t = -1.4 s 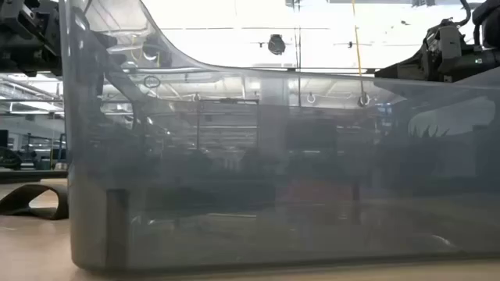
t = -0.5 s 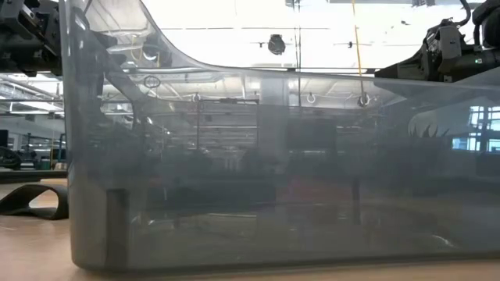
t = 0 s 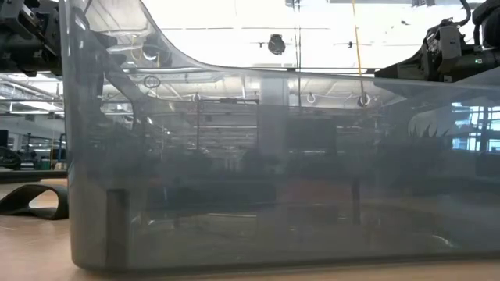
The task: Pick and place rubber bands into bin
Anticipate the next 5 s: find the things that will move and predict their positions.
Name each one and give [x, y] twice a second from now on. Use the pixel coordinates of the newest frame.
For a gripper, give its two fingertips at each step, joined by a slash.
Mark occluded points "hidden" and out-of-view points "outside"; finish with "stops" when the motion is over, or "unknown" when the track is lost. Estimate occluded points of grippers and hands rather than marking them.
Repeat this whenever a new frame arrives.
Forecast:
wide black rubber band: [406, 187] [406, 187] [406, 187] [406, 187] [406, 187] [406, 187] [406, 187] [398, 176] [344, 90] hidden hidden
left gripper: [127, 60]/[118, 40] [127, 60]/[118, 40] [127, 60]/[118, 40] [127, 60]/[118, 40] [127, 60]/[118, 40] [128, 61]/[119, 42] [129, 62]/[120, 44] [129, 62]/[120, 44] [129, 65]/[122, 48] [130, 68]/[123, 52] [130, 68]/[123, 53]
right gripper: [374, 74]/[375, 83] [372, 73]/[373, 80] [369, 72]/[371, 78] [366, 70]/[370, 75] [373, 95]/[367, 66] [394, 143]/[371, 119] [406, 187]/[383, 183] [398, 168]/[386, 165] [351, 66]/[345, 63] outside outside

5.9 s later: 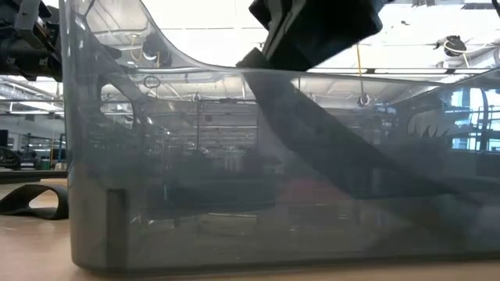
wide black rubber band: [348, 148] [344, 168] [312, 215] stops
long black rubber band: [457, 186] [457, 186] [457, 186] [457, 186] [457, 186] [455, 184] [405, 105] hidden hidden [332, 66] [316, 113]
right gripper: [270, 78]/[262, 66] [285, 94]/[254, 90] outside [441, 94]/[407, 57] [452, 151]/[420, 133] [451, 180]/[433, 175] [411, 96]/[403, 92] outside outside outside outside

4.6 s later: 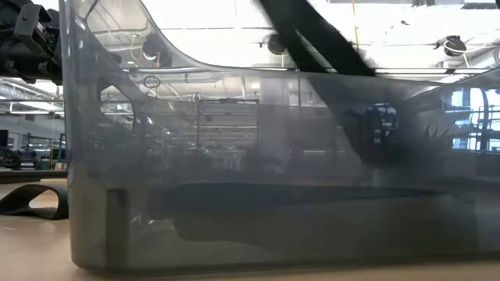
long black rubber band: [332, 66] [313, 125] [286, 174] [266, 193] [262, 194] stops
left gripper: [129, 74]/[122, 59] [129, 76]/[122, 61] [129, 76]/[122, 62] [127, 51]/[117, 33] [125, 43]/[108, 23] [126, 58]/[98, 38] [129, 73]/[89, 56] [132, 94]/[81, 87] [90, 134]/[55, 129] [49, 175]/[29, 171] [23, 199]/[14, 197]
right gripper: outside [336, 140]/[322, 133] [355, 137]/[328, 138] outside outside outside outside outside outside outside outside

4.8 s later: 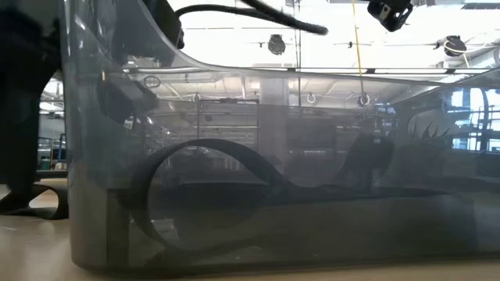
black rubber band: [43, 201] hidden hidden hidden hidden [247, 77] [250, 129] [253, 181] [254, 191] stops
left gripper: [23, 199]/[14, 197] outside outside outside outside [260, 82]/[248, 82] outside outside outside outside outside
right gripper: outside outside outside outside outside outside outside [373, 31]/[376, 6] [398, 92]/[384, 83] [406, 140]/[382, 133] [420, 175]/[388, 168]

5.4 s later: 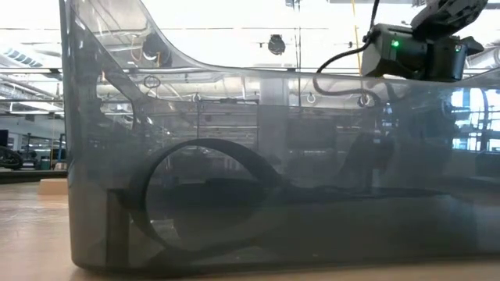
orange rubber band: [348, 191] [348, 191] [372, 120] [375, 115] [373, 127] [371, 139] [373, 148] [375, 158] [377, 164] stops
left gripper: outside outside outside outside outside outside outside outside [140, 99]/[90, 89] [143, 160]/[93, 158] [137, 185]/[103, 185]
right gripper: [426, 187]/[395, 186] [414, 187]/[405, 186] [385, 119]/[377, 116] [378, 111]/[369, 106] [376, 119]/[366, 112] [375, 125]/[363, 117] outside outside outside [316, 21]/[326, 0] [313, 16]/[316, 0]

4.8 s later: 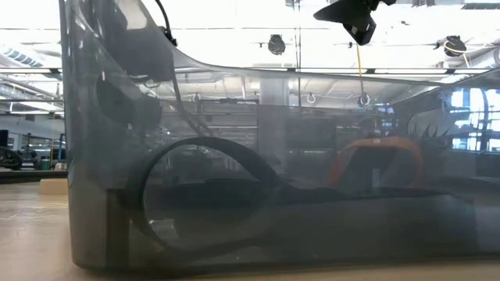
orange rubber band: [377, 164] [377, 164] [377, 164] [377, 164] [377, 164] [377, 168] [378, 173] [379, 177] stops
tan rubber band: [90, 187] [90, 187] hidden hidden hidden hidden hidden [297, 168] stops
left gripper: [141, 183]/[98, 183] [131, 186]/[111, 186] outside outside outside outside outside [260, 68]/[266, 31] outside [187, 55]/[168, 47] [203, 137]/[195, 131]
right gripper: [313, 16]/[316, 0] [313, 16]/[316, 0] [313, 15]/[316, 0] [314, 15]/[316, 0] [314, 15]/[316, 0] [315, 14]/[317, 0] [315, 14]/[318, 0] [315, 14]/[317, 0] [313, 15]/[315, 0] [305, 34]/[304, 11] [304, 37]/[302, 15]

